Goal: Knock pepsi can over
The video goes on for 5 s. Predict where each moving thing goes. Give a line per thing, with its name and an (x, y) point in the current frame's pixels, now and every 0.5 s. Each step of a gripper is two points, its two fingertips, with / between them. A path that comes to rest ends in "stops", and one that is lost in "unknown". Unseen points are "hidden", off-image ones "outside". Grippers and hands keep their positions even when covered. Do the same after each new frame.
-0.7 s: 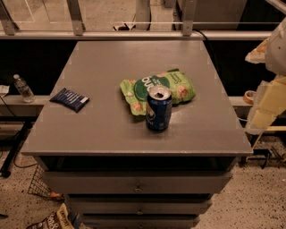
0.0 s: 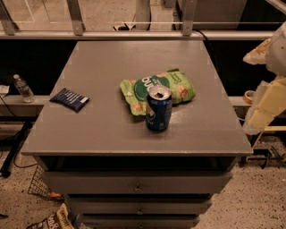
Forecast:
blue Pepsi can: (159, 109) (159, 109) (159, 109) (159, 109) (159, 109) (159, 109) (155, 111) (157, 106) (166, 98) (177, 93) (187, 102)
robot gripper: (248, 131)/(244, 59) (223, 131)/(223, 64) (197, 131)/(202, 69) (175, 132)/(183, 74) (163, 132)/(172, 76) (152, 128)/(162, 79) (143, 117)/(148, 89) (144, 111)/(147, 85) (152, 106)/(152, 81) (163, 106)/(161, 81) (177, 117)/(170, 91)

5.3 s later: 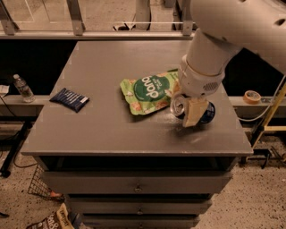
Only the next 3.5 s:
blue Pepsi can: (193, 109) (195, 115) (193, 117) (192, 117) (192, 117) (191, 119) (192, 123) (192, 123)
robot gripper: (186, 125)/(176, 98) (188, 133)/(176, 105) (187, 136)/(175, 108) (186, 137)/(174, 109) (185, 137)/(173, 109) (191, 144)/(169, 102) (201, 149)/(167, 98) (209, 143)/(179, 92)

